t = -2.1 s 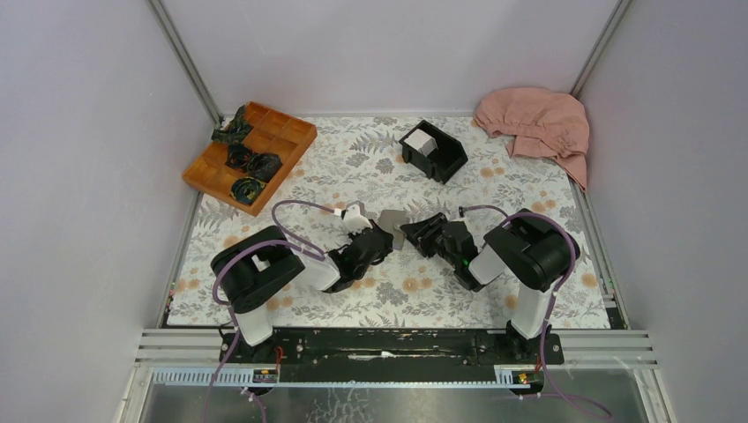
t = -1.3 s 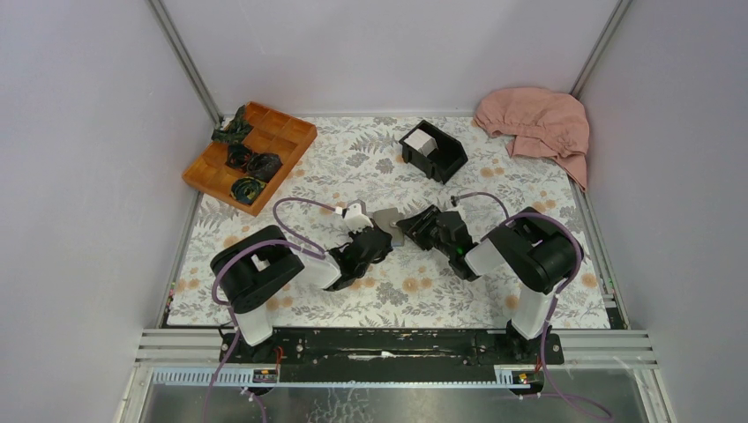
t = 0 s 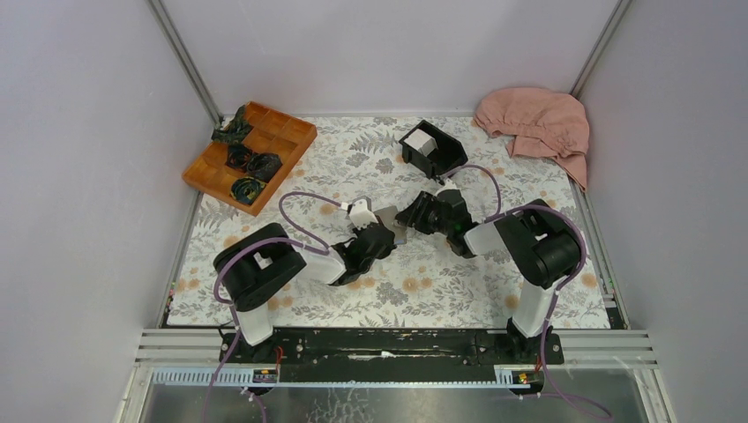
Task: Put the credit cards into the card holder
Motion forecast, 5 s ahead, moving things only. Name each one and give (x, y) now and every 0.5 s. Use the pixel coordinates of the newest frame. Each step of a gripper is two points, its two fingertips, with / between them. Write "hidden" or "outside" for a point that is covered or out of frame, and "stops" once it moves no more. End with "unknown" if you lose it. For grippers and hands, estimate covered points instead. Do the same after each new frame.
robot's right gripper: (398, 217)/(407, 220) (411, 214)/(421, 219) (405, 217)/(415, 223) (403, 222)/(412, 229) (407, 227)/(414, 235) (408, 224)/(414, 232) (407, 220)/(413, 228) (406, 219)/(411, 226) (401, 219)/(405, 225) (395, 218)/(401, 223) (393, 219)/(398, 222)

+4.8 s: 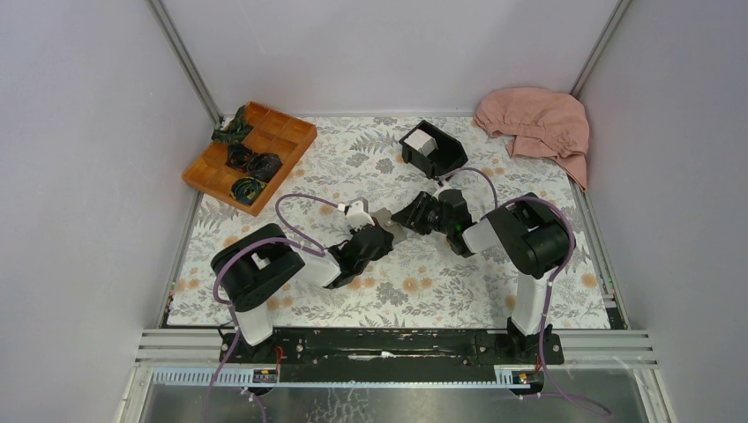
grey card holder: (388, 228) (388, 228) (387, 230) (372, 239) (360, 246) (354, 249) stops
robot's left gripper: (389, 238)/(389, 238) (389, 238)/(389, 238) (390, 238)/(390, 238) (374, 246)/(380, 244) (352, 256)/(371, 251) (341, 246)/(361, 239) (324, 265)/(336, 259) (321, 261)/(334, 255) (331, 257)/(343, 252) (338, 255)/(346, 252) (338, 255)/(346, 252)
robot's right gripper: (393, 218)/(399, 222) (393, 220)/(398, 222) (388, 220)/(392, 221) (383, 224)/(386, 225) (382, 224)/(385, 225) (382, 225)/(385, 226) (383, 238)/(389, 241) (378, 247)/(384, 250) (374, 249)/(379, 253) stops

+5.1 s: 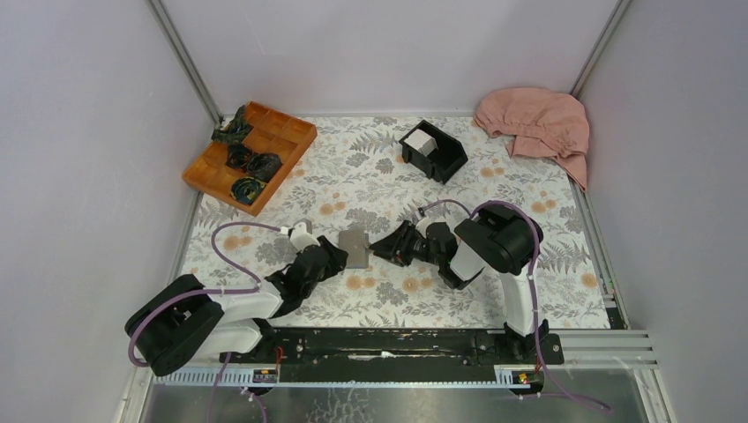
robot's right gripper: (370, 246)/(374, 251) (367, 244)/(371, 249) (364, 243)/(369, 247) (362, 241)/(367, 246) (360, 240)/(365, 244) (361, 239)/(366, 244) (360, 235)/(364, 243) stops

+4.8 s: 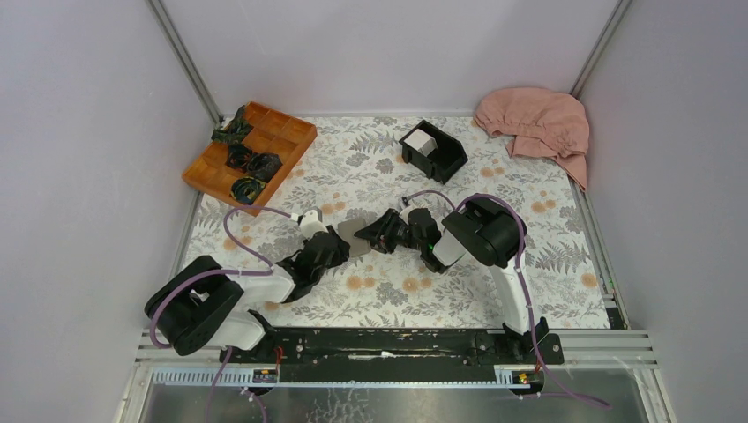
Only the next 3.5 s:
grey card holder: (355, 236) (355, 236) (355, 236) (355, 235) (355, 236) (362, 237) (372, 236) (376, 234)
robot's left gripper: (343, 247)/(349, 244) (343, 246)/(349, 243) (343, 245)/(349, 243) (343, 245)/(349, 243) (342, 243)/(348, 241) (332, 242)/(349, 236) (322, 235)/(343, 227) (316, 239)/(342, 229)
robot's right gripper: (356, 236)/(359, 241) (356, 237)/(359, 242) (356, 238)/(359, 242) (357, 239)/(359, 242) (356, 237)/(359, 241) (357, 238)/(365, 244) (373, 230)/(387, 232) (400, 230)/(417, 230)

